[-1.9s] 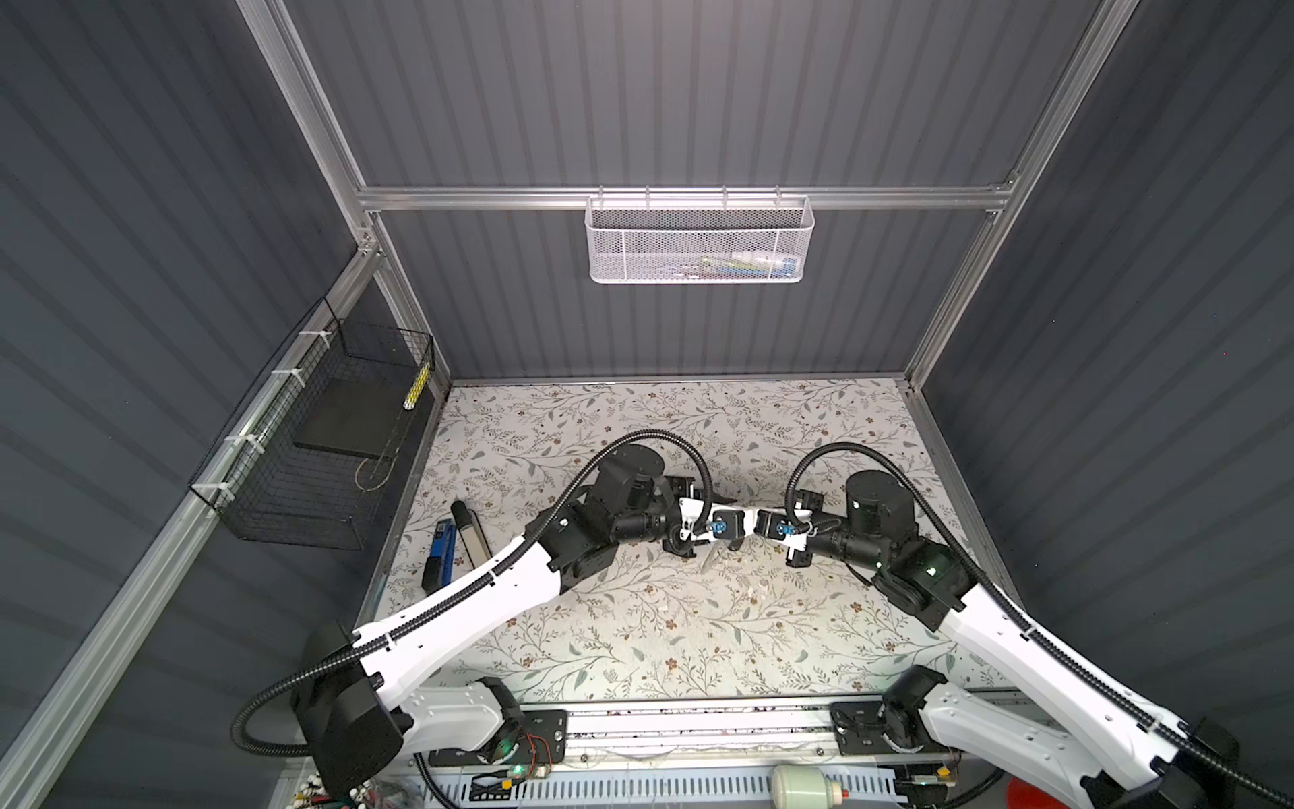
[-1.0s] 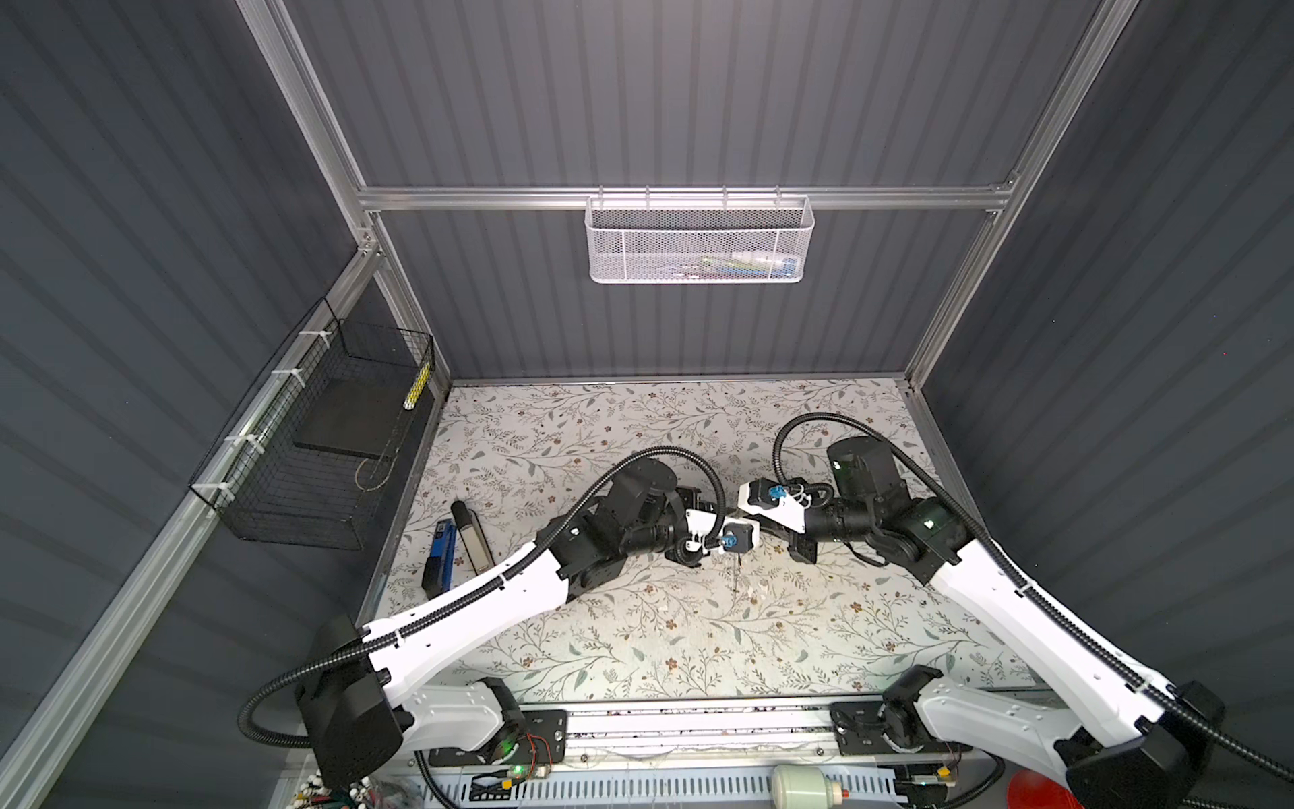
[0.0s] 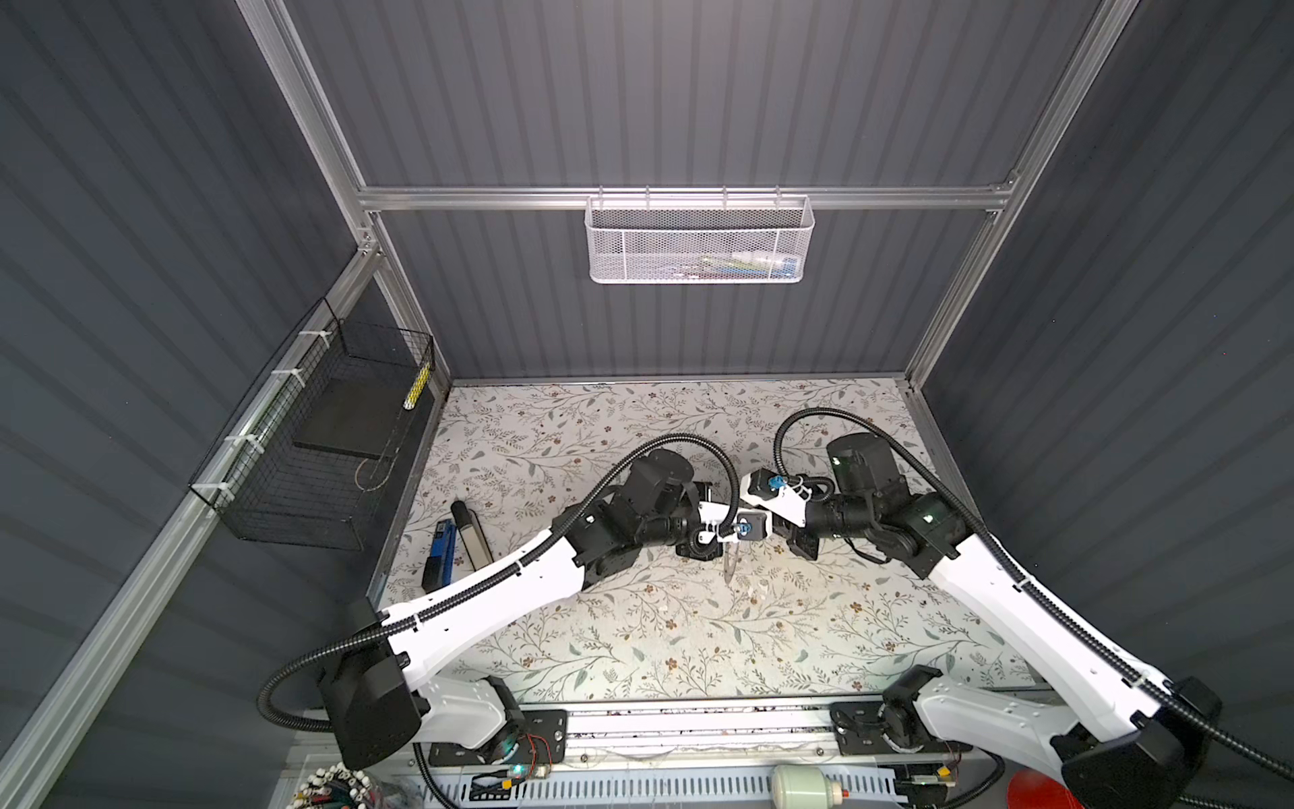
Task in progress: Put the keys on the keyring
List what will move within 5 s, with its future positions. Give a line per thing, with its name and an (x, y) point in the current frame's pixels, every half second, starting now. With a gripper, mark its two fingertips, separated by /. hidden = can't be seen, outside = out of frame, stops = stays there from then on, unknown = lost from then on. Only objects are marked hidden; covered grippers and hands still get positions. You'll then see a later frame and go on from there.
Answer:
robot's left gripper: (740, 513)/(741, 513) (741, 512)/(741, 513) (741, 490)/(741, 490) (745, 494)/(745, 494) (746, 498)/(747, 498) (746, 493)/(747, 500) (742, 485)/(743, 505) (739, 501)/(739, 515) (743, 504)/(743, 510) (744, 506)/(744, 506) (732, 504)/(732, 504)
robot's right gripper: (747, 522)/(747, 517) (766, 529)/(775, 505) (760, 517)/(766, 499) (755, 503)/(757, 493) (750, 501)/(751, 497) (750, 501)/(750, 500) (751, 509)/(751, 508) (751, 509)/(751, 508) (750, 509)/(750, 509) (750, 510)/(755, 489) (788, 474)/(810, 457)

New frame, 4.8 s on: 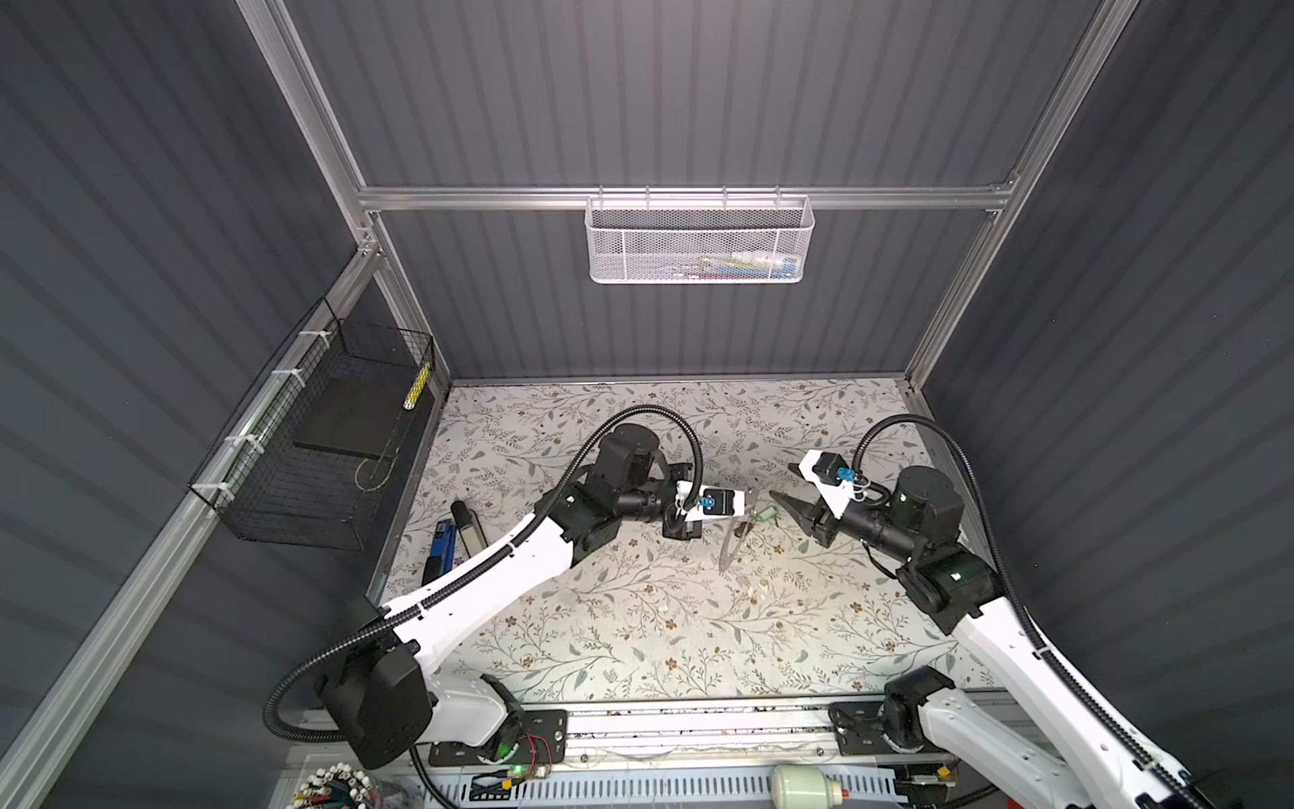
large metal keyring: (732, 538) (740, 536) (721, 532) (696, 520) (694, 526) stops
robot's left gripper: (736, 503)/(736, 504) (731, 503)/(731, 503) (712, 502)/(712, 503) (685, 498)/(686, 499) (688, 507)/(689, 507) stops
robot's right gripper: (771, 492)/(788, 467) (796, 463)/(819, 455) (775, 478)/(791, 479) (763, 503)/(780, 506) (746, 499)/(765, 501) (744, 519)/(762, 521) (772, 528)/(793, 528) (782, 529)/(794, 522) (763, 523)/(771, 516) stops

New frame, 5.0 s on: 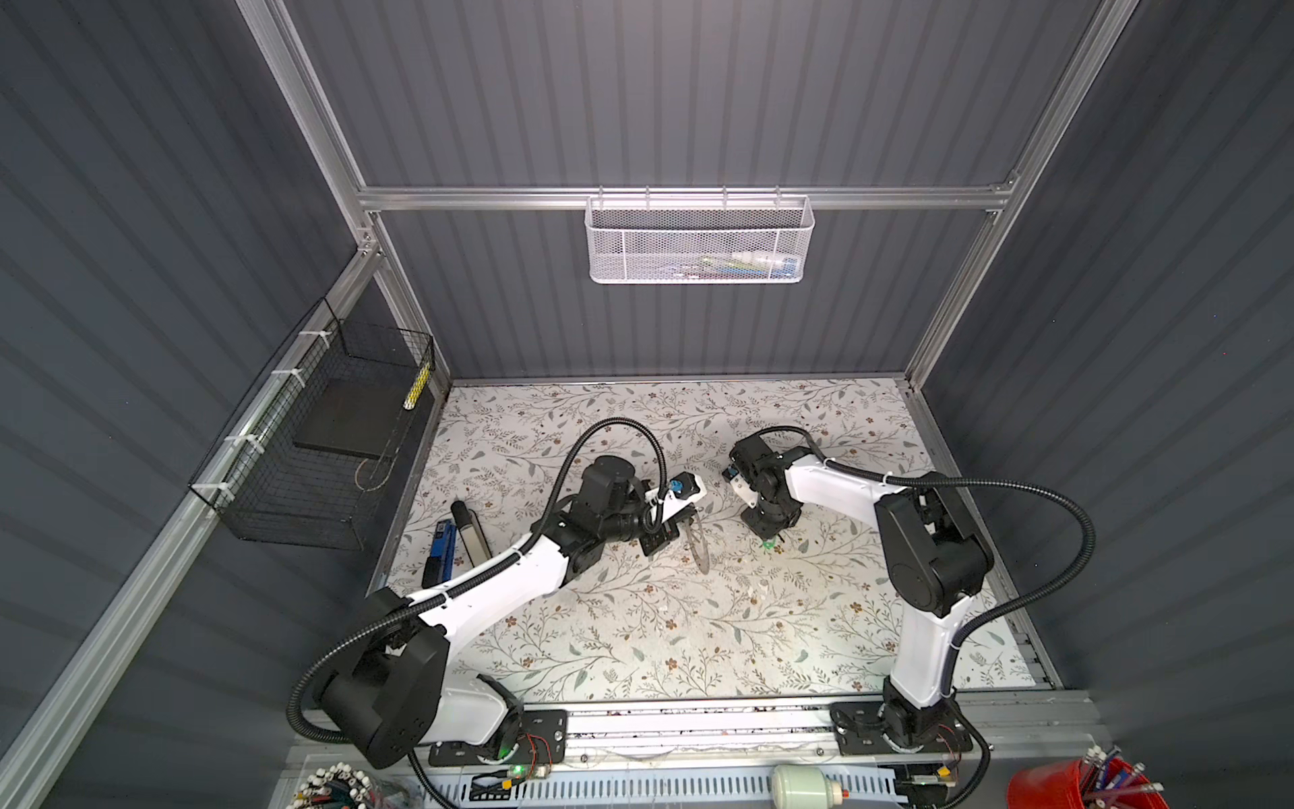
large metal keyring: (696, 536) (696, 536) (696, 536) (697, 537) (698, 546) (710, 534) (719, 540) stops
key with green tag: (770, 540) (773, 541) (773, 543) (787, 542) (770, 536) (754, 540) (748, 535) (742, 529) (736, 522) stops
robot's left gripper: (694, 511)/(694, 512) (694, 511)/(694, 512) (695, 512)/(695, 513) (695, 512)/(695, 513) (697, 519)/(697, 519) (706, 508)/(706, 508) (717, 513)/(717, 513) (726, 511)/(726, 511) stops
robot's right gripper: (765, 529)/(772, 522) (770, 524)/(770, 524) (771, 523)/(771, 523) (772, 533)/(772, 532) (770, 527)/(770, 526) (754, 533)/(754, 533) (747, 535)/(747, 535) (744, 522)/(744, 522) (741, 517)/(741, 517) stops

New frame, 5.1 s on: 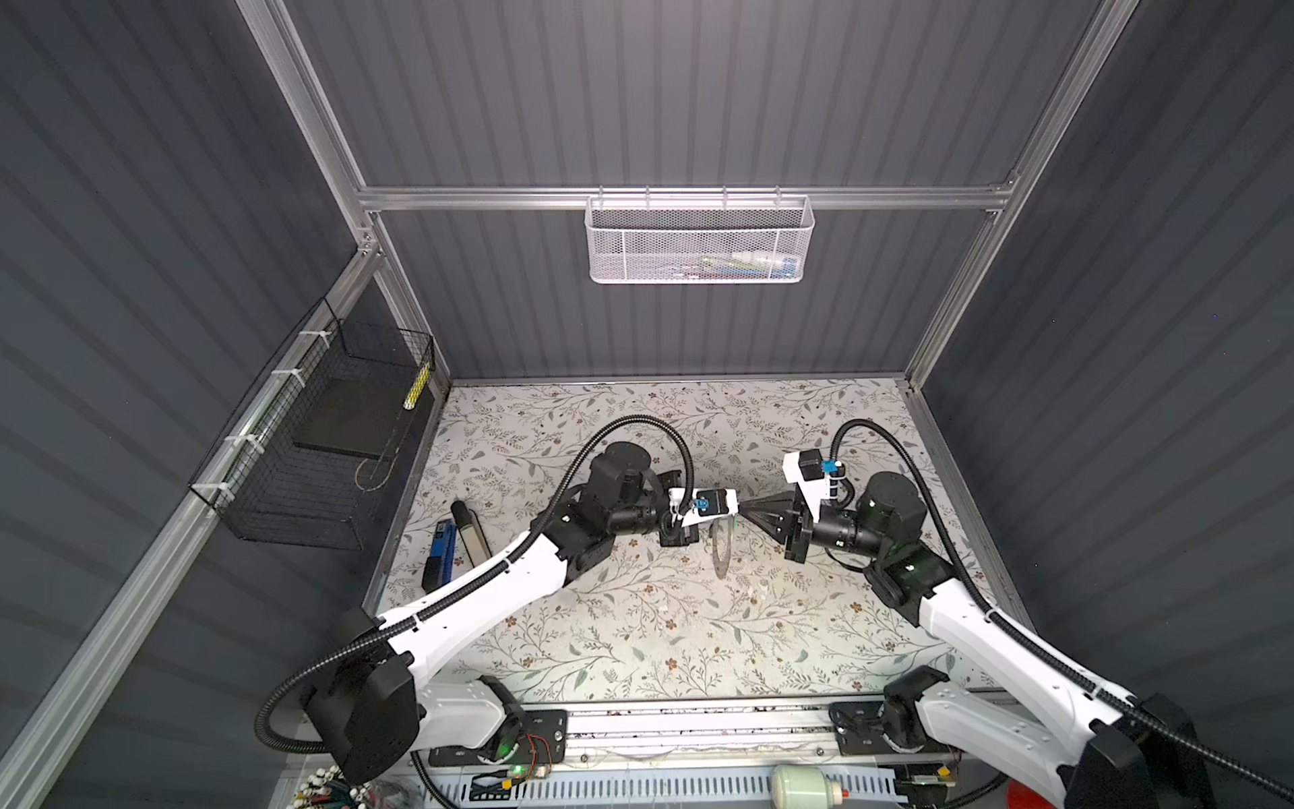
large metal keyring: (720, 538) (726, 534) (730, 528) (732, 524) (728, 520) (730, 508) (726, 512) (727, 520) (735, 525) stops
robot's left gripper: (727, 504)/(727, 504) (726, 501)/(726, 502) (726, 499)/(726, 500) (728, 495)/(728, 495) (728, 486)/(728, 487) (726, 478)/(726, 478) (724, 481)/(724, 481) (726, 490)/(726, 490) (739, 495)/(739, 496) (736, 486)/(736, 486) (738, 482)/(738, 482)
robot's right gripper: (739, 508)/(739, 508) (740, 502)/(740, 502) (742, 502)/(742, 502) (745, 494)/(745, 494) (745, 484)/(746, 484) (744, 474)/(744, 474) (741, 480)/(741, 480) (744, 485)/(744, 484) (756, 478)/(756, 478) stops

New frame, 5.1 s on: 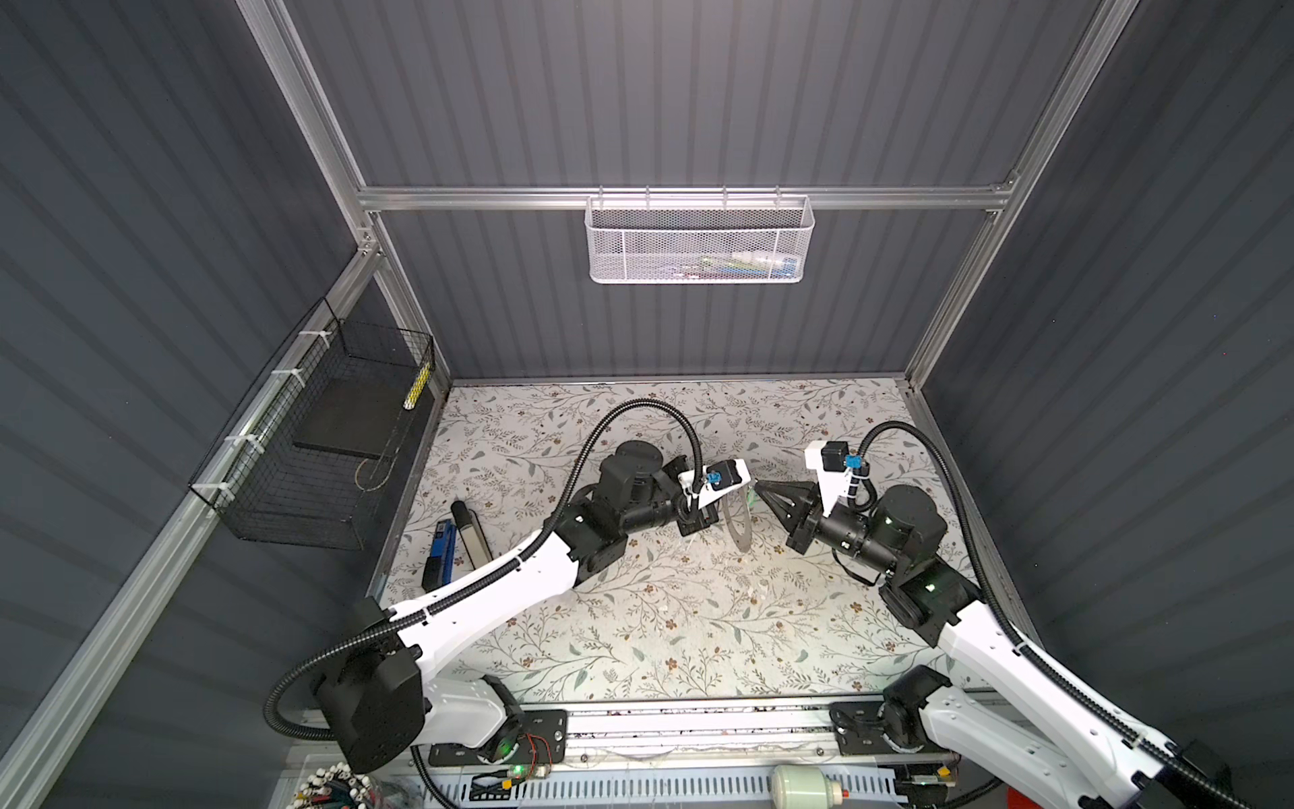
large metal keyring: (738, 516) (740, 518) (742, 512) (742, 506) (744, 514) (742, 520) (739, 543) (728, 549) (728, 549) (738, 555) (719, 542)
key with green tag: (752, 496) (750, 493) (752, 489) (750, 487) (756, 485) (756, 491) (750, 526) (748, 546) (753, 548) stops
robot's left gripper: (738, 481)/(738, 482) (740, 480)/(740, 480) (740, 480)/(740, 480) (738, 479)/(738, 480) (738, 482)/(738, 482) (740, 483)/(740, 483) (730, 513)/(730, 513) (733, 523)/(733, 523) (735, 524)/(735, 524) (733, 525)/(733, 525) (714, 513)/(714, 513)
robot's right gripper: (757, 485)/(757, 485) (755, 482)/(755, 482) (757, 478)/(757, 478) (755, 476)/(756, 476) (758, 473)/(758, 472) (759, 481)/(760, 481) (756, 516)/(756, 516) (755, 537)/(755, 537) (756, 538)/(765, 538) (769, 513)/(790, 512) (774, 535)/(793, 534)

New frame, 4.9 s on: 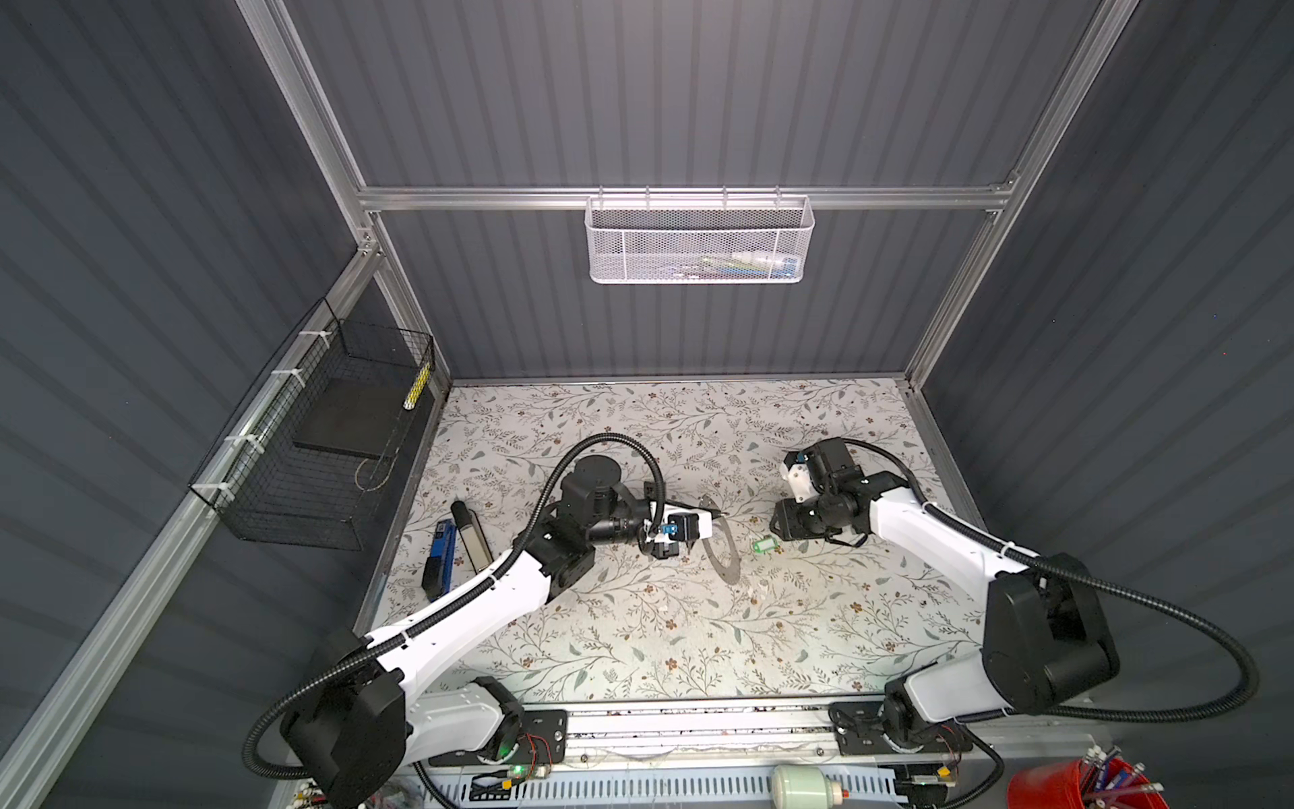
robot's right gripper: (772, 528)/(792, 526) (776, 536)/(789, 534) (769, 535)/(779, 533) (770, 535)/(772, 535) (773, 535)/(774, 535) (774, 546)/(774, 546) (764, 544)/(771, 540) (770, 544)/(784, 541) (765, 549)/(779, 547) stops

